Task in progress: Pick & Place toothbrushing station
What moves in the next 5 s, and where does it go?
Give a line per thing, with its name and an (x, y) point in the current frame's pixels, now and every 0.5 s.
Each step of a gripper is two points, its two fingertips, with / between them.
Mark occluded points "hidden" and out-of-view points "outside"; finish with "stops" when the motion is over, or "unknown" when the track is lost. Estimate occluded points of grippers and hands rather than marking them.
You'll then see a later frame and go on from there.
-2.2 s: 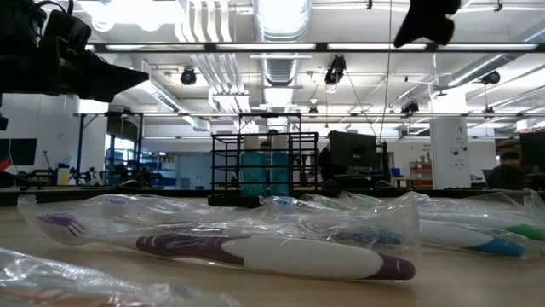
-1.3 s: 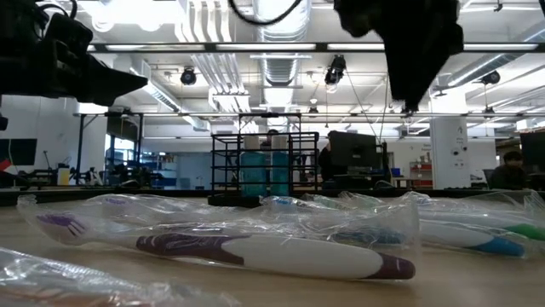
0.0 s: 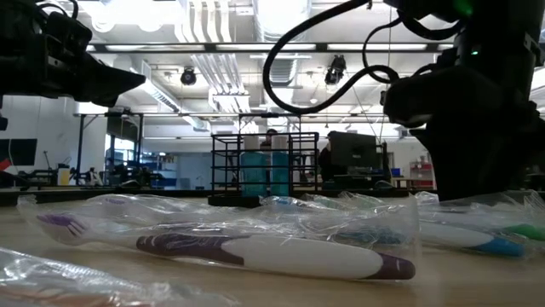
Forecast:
wrapped blue toothbrush: (484, 206) (485, 207) (432, 135) (389, 45) (387, 26) (410, 40) (424, 46) (386, 26) (313, 38) (300, 62) (300, 84)
robot's right gripper: (447, 233)/(470, 233) (455, 240)/(458, 239) (383, 125)/(383, 125) (364, 7)/(364, 8) (387, 1)/(387, 2) (429, 13)/(429, 14) (430, 23)/(430, 23) outside (305, 22)/(305, 22) (294, 41)/(294, 41) (299, 68)/(299, 68)

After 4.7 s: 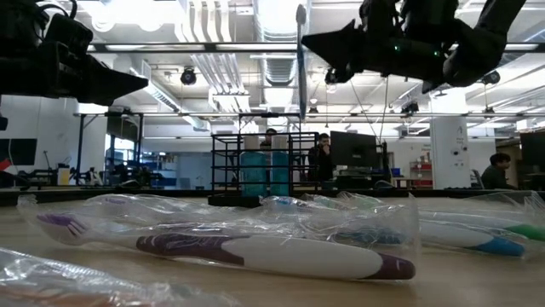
wrapped blue toothbrush: (301, 62) (299, 99) (298, 128) (297, 140) stops
robot's right gripper: (301, 43)/(301, 43) (295, 79)/(295, 79) (290, 114)/(290, 114) (289, 123)/(289, 123) (289, 117)/(290, 119) (306, 71)/(306, 78) (355, 25)/(354, 31) (392, 61)/(391, 61) (377, 70)/(376, 71) (357, 119)/(357, 120) (365, 149)/(373, 160)

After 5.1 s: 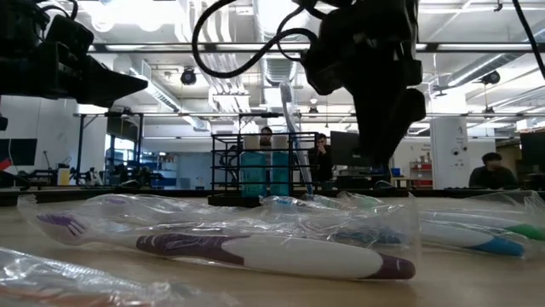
wrapped green toothbrush: (453, 211) (453, 211) (454, 212) (451, 197) (401, 109) (320, 22) (267, 29) (213, 21) (201, 16) (199, 15) (184, 14)
robot's left gripper: (144, 89)/(144, 88) (144, 88)/(144, 88) (144, 88)/(144, 88) (144, 88)/(144, 87) (145, 72)/(145, 72) (143, 53)/(143, 52) (152, 34)/(150, 31) (190, 21)/(178, 6) (204, 11)/outside (212, 4)/outside outside
robot's right gripper: (370, 156)/(380, 167) (375, 190)/(387, 198) (391, 224)/(400, 227) (402, 221)/(402, 221) (335, 80)/(335, 81) outside outside outside stops

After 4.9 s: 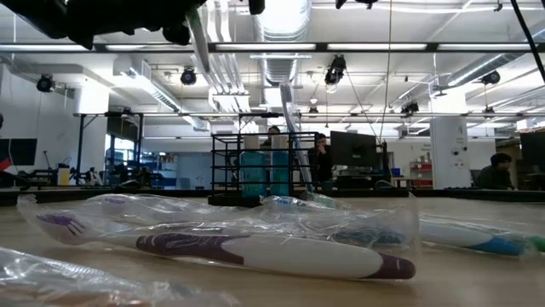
wrapped green toothbrush: (193, 15) (149, 7) (115, 20) (120, 36) (126, 40) (163, 30) (226, 64) (239, 99) (241, 124) (240, 134) (240, 136)
robot's left gripper: outside outside (132, 15)/(131, 14) (138, 42)/(137, 41) (138, 47)/(137, 46) (175, 7)/(175, 5) (244, 59)/(244, 58) (253, 94)/(253, 94) (255, 125)/(255, 124) (254, 125)/(251, 122) (233, 77)/(224, 66)
robot's right gripper: outside outside outside (399, 8)/(399, 9) (408, 25)/(408, 25) (402, 31)/(402, 32) (399, 36)/(399, 36) (399, 38)/(399, 38) stops

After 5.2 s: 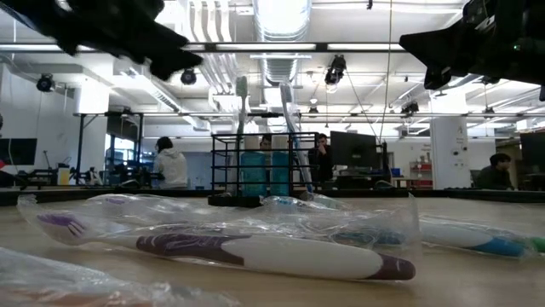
wrapped blue toothbrush: (402, 227) (402, 227) (402, 227) (402, 227) (402, 227) (402, 226) (403, 225) (382, 224) (377, 224) (381, 224) (356, 176)
wrapped green toothbrush: (438, 225) (438, 225) (438, 225) (438, 225) (438, 225) (438, 225) (439, 225) (437, 225) (436, 225) (437, 224) (408, 211)
robot's left gripper: (196, 52)/(182, 37) (138, 36)/(138, 35) (137, 66)/(137, 66) (137, 75)/(137, 75) stops
robot's right gripper: (398, 41)/(398, 41) (396, 46)/(396, 46) (394, 50)/(394, 50) (358, 42)/(358, 42) (326, 33)/(326, 33) (300, 104)/(300, 105) (297, 196)/(308, 203) (283, 167)/(297, 173) (306, 203)/(318, 201) (316, 229)/(323, 225) (307, 186)/(307, 186)

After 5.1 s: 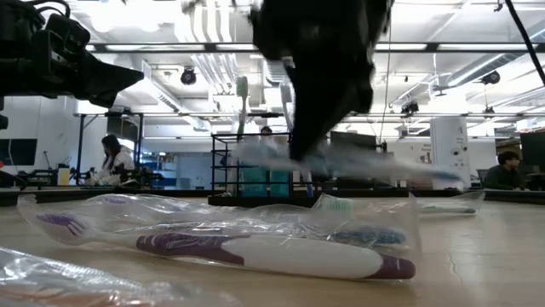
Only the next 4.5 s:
wrapped blue toothbrush: (349, 164) hidden (402, 10) (407, 42) (402, 31) (377, 30) (322, 45) (300, 69) (300, 99) (296, 123)
robot's left gripper: (138, 78)/(138, 77) (138, 76)/(138, 76) (138, 76)/(138, 75) (139, 71)/(138, 70) (138, 68)/(138, 67) (139, 57)/(139, 57) stops
robot's right gripper: (295, 156)/(295, 156) outside outside (402, 22)/(402, 22) (414, 28)/(414, 28) outside (304, 13)/(304, 13) (287, 57)/(287, 57) (294, 83)/(294, 83) (290, 106)/(290, 106)

